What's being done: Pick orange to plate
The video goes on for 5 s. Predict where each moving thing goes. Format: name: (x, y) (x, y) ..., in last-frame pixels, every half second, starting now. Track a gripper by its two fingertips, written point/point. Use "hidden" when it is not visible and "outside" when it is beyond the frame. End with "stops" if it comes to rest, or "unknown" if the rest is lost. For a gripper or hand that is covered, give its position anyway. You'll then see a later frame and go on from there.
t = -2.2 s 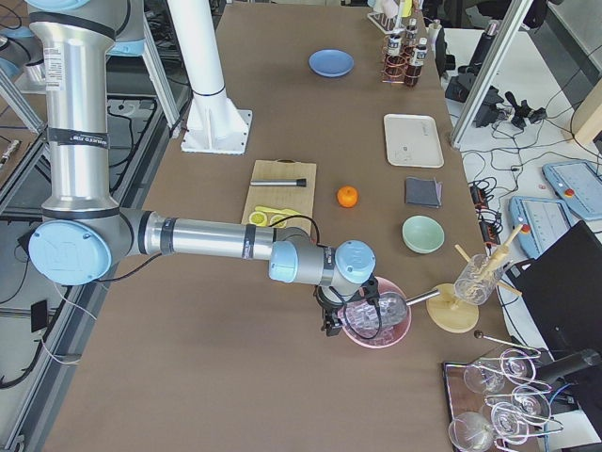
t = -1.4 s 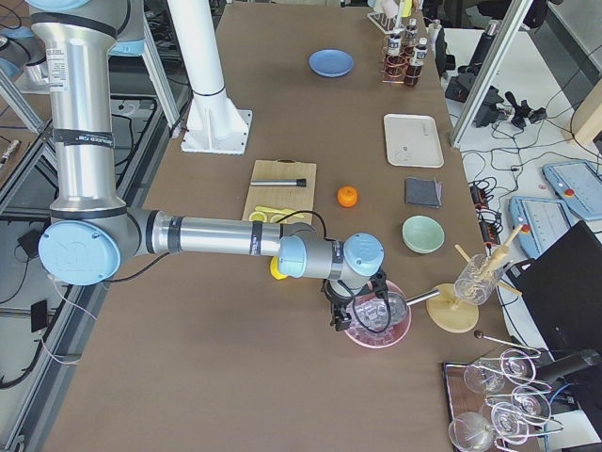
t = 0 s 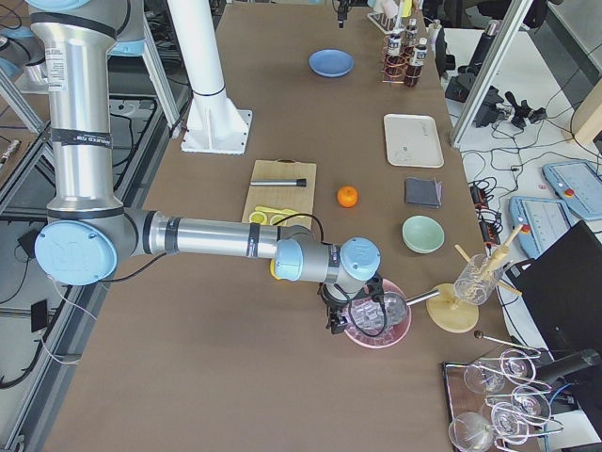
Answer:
blue plate: (331, 63) (331, 63) (331, 63) (331, 63) (331, 63) (331, 65) (333, 73) (326, 94) (316, 120) (313, 128) (312, 130)
robot's left gripper: (344, 20)/(340, 28) (340, 33)/(337, 40) (336, 42)/(332, 49) (336, 46)/(333, 52) (333, 53)/(332, 57) (330, 56)/(330, 57) (333, 61)/(333, 61) (323, 86)/(324, 87) (312, 112)/(312, 112) (307, 116)/(307, 117) (307, 115)/(307, 118)
robot's right gripper: (321, 294)/(329, 326) (322, 293)/(330, 324) (322, 291)/(331, 322) (322, 287)/(331, 318) (321, 287)/(330, 318) (322, 281)/(330, 312) (329, 251)/(339, 280) (336, 215)/(346, 241) (337, 191)/(344, 213) (343, 185)/(349, 205) (345, 184)/(350, 204)

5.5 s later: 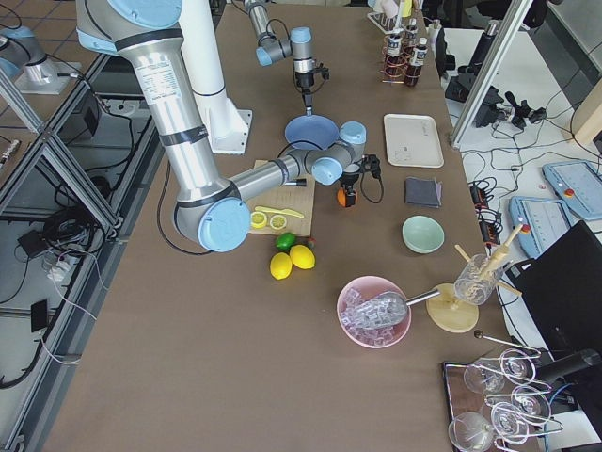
orange: (347, 196) (347, 194) (332, 171) (316, 145) (307, 131) stops
robot's left gripper: (306, 112)/(307, 118) (309, 104)/(311, 109) (325, 78)/(326, 83) (333, 69)/(333, 75) (334, 69)/(334, 75) (340, 59)/(339, 65) (349, 25)/(346, 32) outside outside stops
robot's right gripper: (343, 187)/(348, 206) (343, 174)/(346, 189) (323, 134)/(325, 149) (305, 125)/(306, 138) (306, 125)/(307, 139) (318, 122)/(318, 140) (336, 162)/(339, 184) (327, 251)/(336, 280) (321, 281)/(327, 314) (321, 288)/(327, 322) (321, 292)/(326, 326)

